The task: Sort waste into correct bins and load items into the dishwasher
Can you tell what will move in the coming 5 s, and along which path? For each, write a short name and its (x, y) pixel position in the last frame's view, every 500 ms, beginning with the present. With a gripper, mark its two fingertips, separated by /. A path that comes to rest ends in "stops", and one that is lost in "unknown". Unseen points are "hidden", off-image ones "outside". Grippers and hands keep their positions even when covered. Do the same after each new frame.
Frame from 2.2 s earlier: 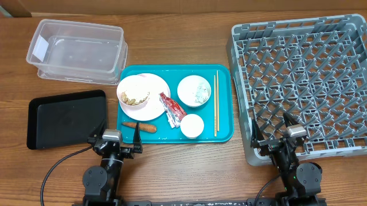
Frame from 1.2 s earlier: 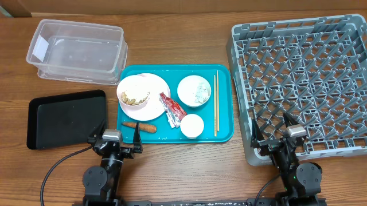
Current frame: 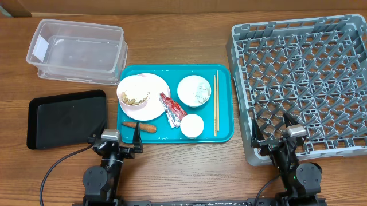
red foil wrapper: (173, 110) (173, 110) (173, 110) (173, 110) (173, 110) (170, 103) (167, 94) (165, 85) (123, 58) (102, 56) (101, 59)
robot's left gripper: (107, 120)/(137, 123) (103, 117)/(134, 119) (103, 113)/(135, 112) (116, 94)/(146, 89) (155, 92)/(181, 89) (158, 98)/(179, 94) (167, 99)/(169, 99) (162, 82)/(162, 82) (97, 38)/(97, 38) (84, 47)/(91, 43) (108, 60)/(120, 53)
robot's right gripper: (254, 120)/(284, 113) (262, 115)/(293, 112) (262, 109)/(295, 107) (261, 104)/(294, 103) (259, 107)/(291, 106) (258, 107)/(290, 106) (258, 107)/(290, 106) (258, 108)/(290, 106) (258, 108)/(290, 107) stops

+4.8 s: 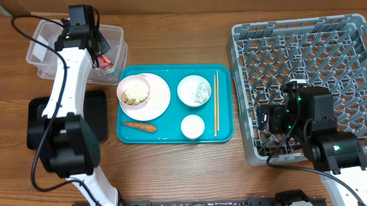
crumpled white napkin: (153, 105) (153, 105) (153, 105) (153, 105) (153, 105) hidden hidden hidden (95, 67) stops
crumpled white napkin: (200, 93) (200, 93) (200, 93) (200, 93) (200, 93) (200, 93) (200, 93) (200, 93) (200, 93) (200, 93) (188, 87)
robot's left gripper: (92, 53)/(100, 48) (136, 88)/(151, 84) (153, 107)/(168, 105) (150, 105)/(164, 104) (153, 108)/(160, 107) (155, 100)/(155, 100) (109, 42)/(109, 42) (102, 52)/(110, 47) (180, 60)/(193, 59) (199, 89)/(208, 90) (196, 81)/(196, 81)

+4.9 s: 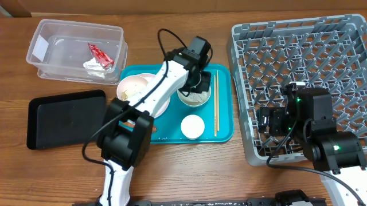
crumpled white napkin: (198, 94) (147, 59) hidden hidden (102, 66) stops
white cup: (192, 126) (192, 126) (192, 126) (192, 126) (192, 126) (192, 126) (192, 126) (192, 126) (199, 105) (215, 80) (230, 82)
robot's left gripper: (200, 88)/(200, 88) (146, 41)/(146, 41) (86, 38)/(90, 35) (116, 64)/(127, 59) (163, 74)/(175, 73) (168, 94)/(181, 93) (174, 114)/(189, 115) (176, 125)/(186, 126) (187, 113)/(187, 113) (207, 79)/(207, 79) (222, 87)/(222, 87)
robot's right gripper: (258, 113)/(290, 112) (258, 113)/(290, 112) (258, 113)/(290, 112) (258, 113)/(290, 112) (258, 114)/(290, 113) (258, 114)/(290, 113) (258, 114)/(290, 113) (258, 115)/(290, 113) (278, 106)/(312, 114) (243, 94)/(261, 88) (239, 97)/(243, 83)

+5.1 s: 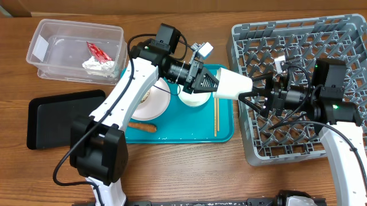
white cup: (233, 84) (240, 83) (240, 82) (241, 82) (243, 83) (243, 83) (239, 86) (242, 82) (322, 80) (331, 96) (340, 112)
robot's left gripper: (224, 88)/(224, 88) (230, 86)/(230, 86) (231, 87)/(231, 87) (231, 85)/(231, 85) (234, 86)/(234, 86) (234, 84)/(234, 84) (233, 85)/(236, 82) (192, 88)/(202, 83) (137, 89)/(152, 86) (133, 89)/(149, 86) (133, 89)/(149, 86)
robot's right gripper: (239, 97)/(243, 83) (239, 97)/(242, 84) (240, 94)/(242, 84) (241, 92)/(243, 79) (241, 93)/(242, 77) (239, 92)/(241, 77) (236, 94)/(237, 81) (239, 87)/(250, 83) (316, 80)/(335, 89) (351, 106)/(366, 122) (344, 101)/(365, 126)

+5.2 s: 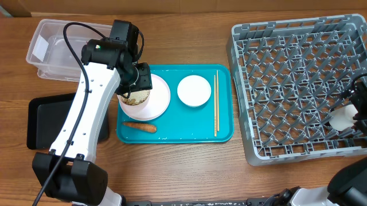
small pink bowl: (134, 91) (134, 91) (134, 91) (133, 95) (132, 100) (132, 95) (135, 99) (136, 99) (138, 99) (142, 99) (139, 101)
rice and peanut food scraps: (134, 94) (134, 94) (134, 94) (134, 98) (133, 103) (134, 98) (135, 102) (136, 102) (139, 102) stops
robot's left gripper: (133, 89)/(149, 86) (132, 88)/(148, 85) (138, 88)/(153, 85) (148, 99)/(153, 98) (151, 101)/(151, 101) (152, 95)/(152, 95) (147, 100)/(156, 98) (150, 100)/(155, 99) (152, 98)/(159, 96) (159, 98)/(163, 98) (156, 101)/(156, 101)
robot's right gripper: (340, 97)/(358, 122) (293, 79)/(315, 95) (257, 92)/(285, 98) stops

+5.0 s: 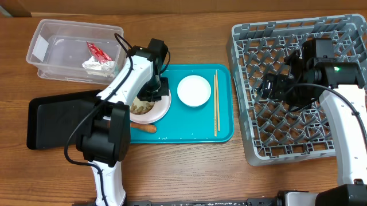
small pink bowl: (139, 101) (127, 102) (115, 101) (103, 100) (91, 99) (92, 95) (89, 95) stops
rice and peanut food scraps: (140, 104) (127, 106) (114, 111) (101, 116) (88, 121) stops
robot's left gripper: (156, 101)/(156, 101) (144, 100)/(144, 100) (109, 89)/(109, 89) (90, 97)/(90, 97) (91, 95)/(91, 95) (90, 92)/(90, 92) (82, 94)/(82, 94) (81, 94)/(81, 94) (80, 93)/(80, 93) (79, 91)/(79, 91) (106, 90)/(105, 90)

